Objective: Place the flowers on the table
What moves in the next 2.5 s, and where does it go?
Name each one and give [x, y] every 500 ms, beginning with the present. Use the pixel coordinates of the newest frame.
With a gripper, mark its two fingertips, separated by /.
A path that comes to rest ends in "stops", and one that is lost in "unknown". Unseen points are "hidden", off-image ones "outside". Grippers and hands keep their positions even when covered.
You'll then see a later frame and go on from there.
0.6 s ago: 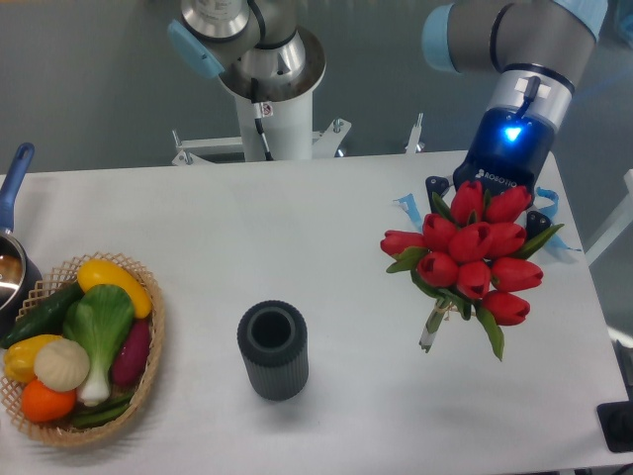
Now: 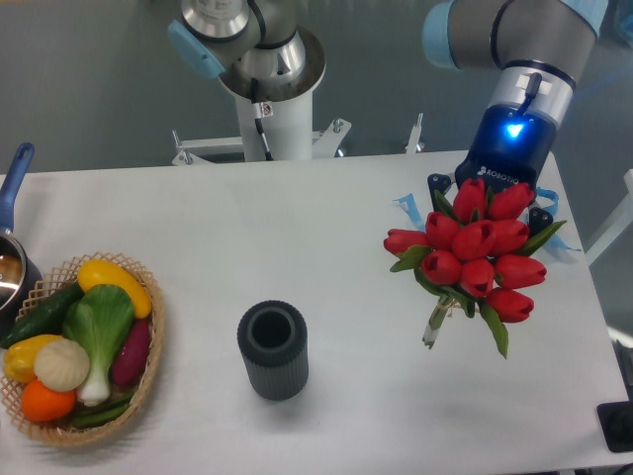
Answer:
red tulip bouquet: [473, 260] [480, 281] [456, 318] [432, 355] [422, 372] [421, 374]
gripper: [459, 285]/[444, 279] [484, 287]/[469, 284] [455, 306]/[443, 302] [445, 340]/[436, 335] [451, 365]/[412, 340] [501, 344]/[444, 321]

